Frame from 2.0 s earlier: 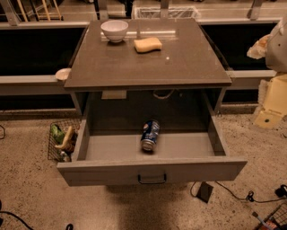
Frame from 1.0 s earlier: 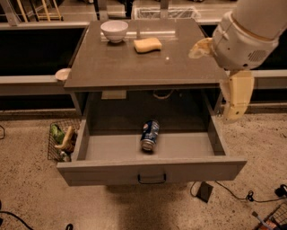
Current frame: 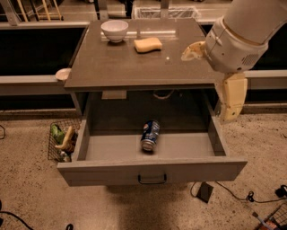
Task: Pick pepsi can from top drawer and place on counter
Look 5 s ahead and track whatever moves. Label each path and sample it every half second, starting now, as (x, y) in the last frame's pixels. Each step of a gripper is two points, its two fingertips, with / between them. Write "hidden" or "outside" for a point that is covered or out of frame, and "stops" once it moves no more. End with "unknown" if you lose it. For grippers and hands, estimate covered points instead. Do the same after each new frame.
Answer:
blue pepsi can: (150, 135) (150, 135) (150, 135) (150, 135) (150, 135) (150, 135) (150, 135) (151, 135) (153, 135) (155, 135) (165, 132)
robot gripper: (182, 59)/(223, 122) (164, 80)/(208, 133) (147, 94)/(191, 139) (138, 101)/(182, 141) (134, 104)/(178, 140) (130, 111)/(174, 141) (129, 118)/(170, 145) (130, 122)/(168, 146) (137, 126)/(166, 144) (143, 130)/(164, 143) (155, 128)/(173, 141)

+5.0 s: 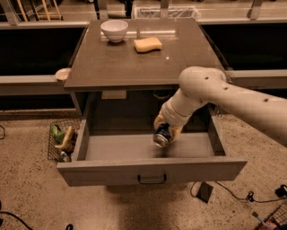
blue pepsi can: (165, 132) (171, 126) (179, 116) (188, 104) (199, 82) (201, 75) (199, 69) (191, 60) (186, 57) (183, 53) (181, 49)
robot gripper: (155, 128)/(173, 141) (161, 119)/(178, 136) (169, 108)/(185, 126) (178, 95)/(193, 114) (190, 72)/(204, 93) (192, 64)/(207, 86) (191, 58)/(204, 80) (184, 47)/(194, 71) (178, 45)/(187, 66) (176, 42)/(184, 63) (173, 38)/(180, 60)

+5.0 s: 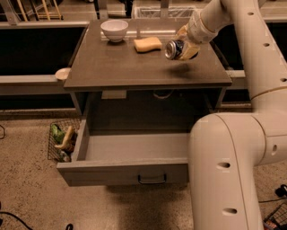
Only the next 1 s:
blue pepsi can: (181, 49) (175, 56) (172, 61)
robot gripper: (173, 38)/(180, 60) (167, 38)/(177, 67) (168, 30)/(180, 76)

